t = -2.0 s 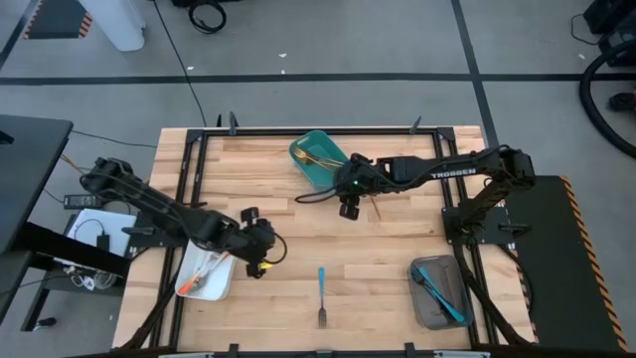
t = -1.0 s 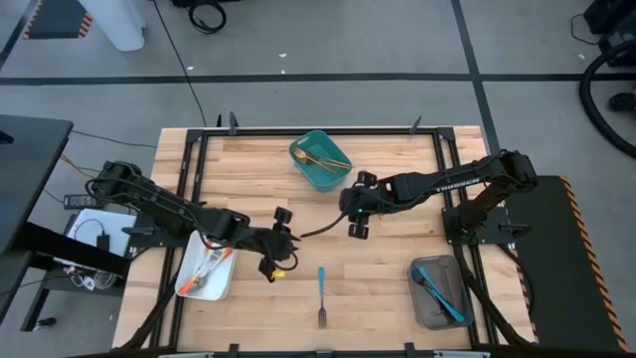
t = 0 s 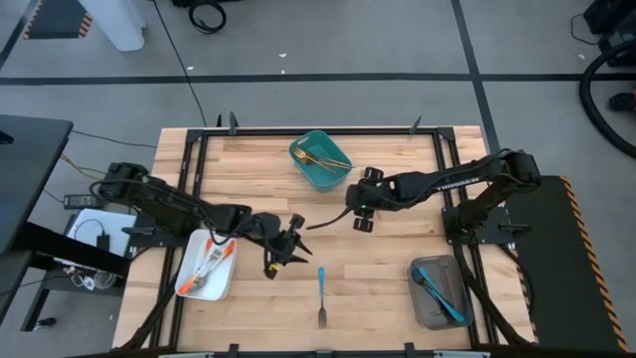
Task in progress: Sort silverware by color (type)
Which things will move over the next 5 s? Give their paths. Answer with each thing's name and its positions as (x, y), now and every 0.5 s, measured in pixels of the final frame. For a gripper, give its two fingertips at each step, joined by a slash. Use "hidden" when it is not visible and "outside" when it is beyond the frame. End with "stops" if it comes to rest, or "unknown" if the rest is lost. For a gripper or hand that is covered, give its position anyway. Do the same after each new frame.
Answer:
robot's left gripper: (312, 254)/(308, 261) (314, 256)/(310, 263) (315, 254)/(311, 261) (315, 252)/(312, 259) (315, 252)/(312, 259) (315, 252)/(312, 259) (312, 253)/(309, 260) (311, 253)/(308, 260) (311, 253)/(308, 260) (309, 252)/(306, 259) (301, 246)/(299, 253)
robot's right gripper: (353, 205)/(356, 195) (356, 196)/(360, 187) (359, 185)/(366, 178) (363, 182)/(370, 176) (363, 188)/(370, 182) (361, 188)/(369, 182) (360, 190)/(369, 183) (365, 194)/(374, 188) (370, 192)/(372, 190) (367, 198)/(368, 197) (358, 203)/(359, 202)

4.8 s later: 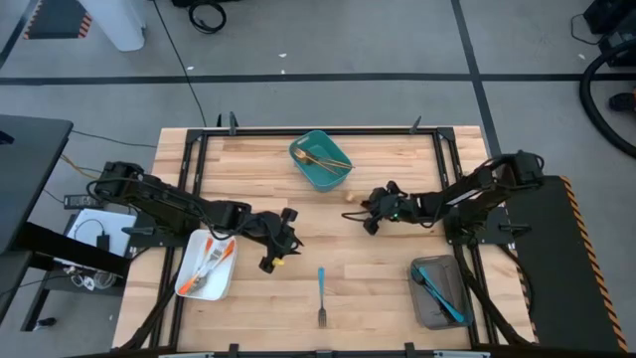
gold fork: (372, 205) (358, 202) (347, 192) (336, 173) (330, 162) stops
robot's left gripper: (304, 246)/(301, 253) (300, 246)/(297, 253) (300, 249)/(297, 256) (297, 257)/(294, 264) (296, 256)/(293, 263) (295, 256)/(293, 263) (295, 256)/(293, 263) (298, 252)/(296, 260) (302, 249)/(300, 257) (304, 251)/(301, 259) (307, 252)/(304, 260)
robot's right gripper: (362, 203)/(363, 202) (349, 201)/(349, 200) (338, 190)/(338, 189) (328, 172)/(329, 171) (319, 158)/(320, 157) (317, 154)/(318, 153) (318, 156)/(319, 153) (317, 154)/(321, 147) (321, 159)/(324, 152) (331, 182)/(333, 176) (339, 202)/(343, 195)

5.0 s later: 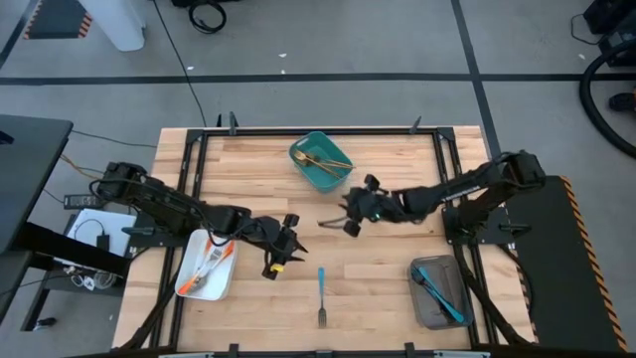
robot's left gripper: (307, 252)/(304, 260) (320, 266)/(316, 273) (319, 277)/(315, 283) (306, 270)/(302, 277) (296, 271)/(292, 277) (285, 267)/(281, 274) (282, 270)/(278, 277) (279, 267)/(275, 274) (282, 265)/(278, 273) stops
robot's right gripper: (339, 202)/(343, 195) (344, 221)/(347, 214) (345, 237)/(347, 229) (336, 256)/(336, 247) (327, 274)/(326, 266) (319, 290)/(316, 281) (310, 304)/(307, 295) (313, 308)/(308, 301) (324, 303)/(318, 297) (325, 305)/(319, 299) (325, 297)/(323, 294)

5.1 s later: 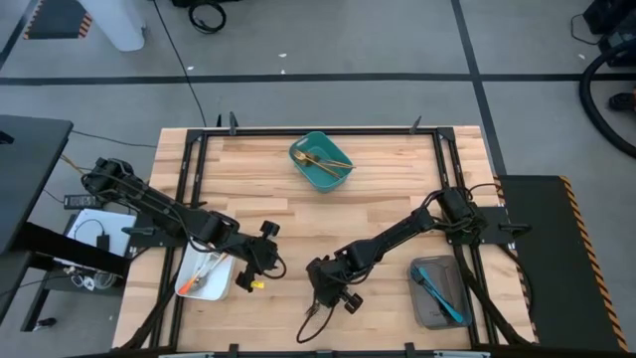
blue-handled fork: (324, 291) (327, 283) (334, 275) (346, 275) (362, 272) (378, 275) (399, 280) (420, 285) (431, 289) stops
robot's left gripper: (281, 260)/(278, 268) (278, 259)/(275, 267) (284, 274)/(281, 281) (283, 274)/(280, 281) (281, 273)/(278, 280) (283, 273)/(279, 280) (290, 265)/(287, 272) (297, 261)/(293, 268) (304, 257)/(300, 263) stops
robot's right gripper: (325, 295)/(324, 295) (325, 287)/(325, 287) (330, 280)/(330, 280) (342, 279)/(342, 279) (358, 272)/(358, 272) (373, 275)/(373, 275) (396, 283)/(396, 282) (412, 294)/(412, 294) (435, 298)/(435, 298) (440, 290)/(440, 290) (434, 281)/(434, 281)

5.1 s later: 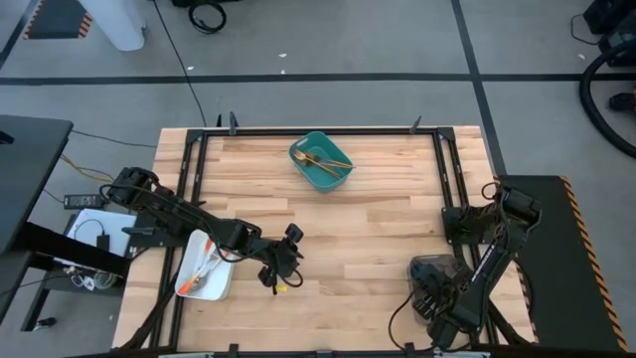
robot's left gripper: (304, 257)/(300, 264) (301, 258)/(297, 264) (301, 258)/(297, 264) (298, 251)/(294, 258) (288, 241)/(284, 249) (282, 204)/(279, 212) (268, 182)/(266, 190) (253, 187)/(252, 195) (239, 179)/(240, 187) stops
robot's right gripper: (435, 281)/(435, 281) (431, 283)/(432, 282) (435, 285)/(441, 280) (420, 273)/(425, 267) (401, 238)/(406, 232) (381, 217)/(384, 211) (386, 190)/(388, 184) (399, 180)/(402, 174) (410, 174)/(412, 169) stops

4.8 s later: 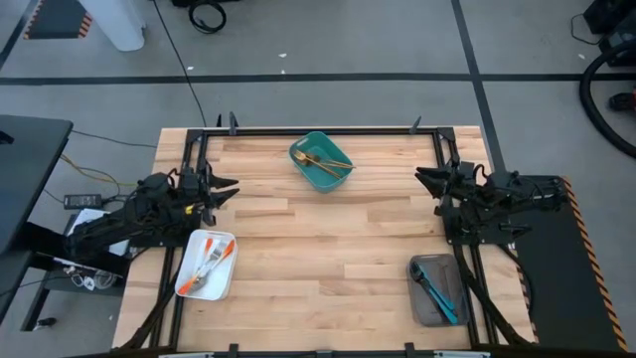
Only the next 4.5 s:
robot's left gripper: (239, 182)/(240, 189) (247, 191)/(247, 197) stops
robot's right gripper: (415, 174)/(416, 169) (406, 180)/(408, 175) (400, 186)/(402, 182) stops

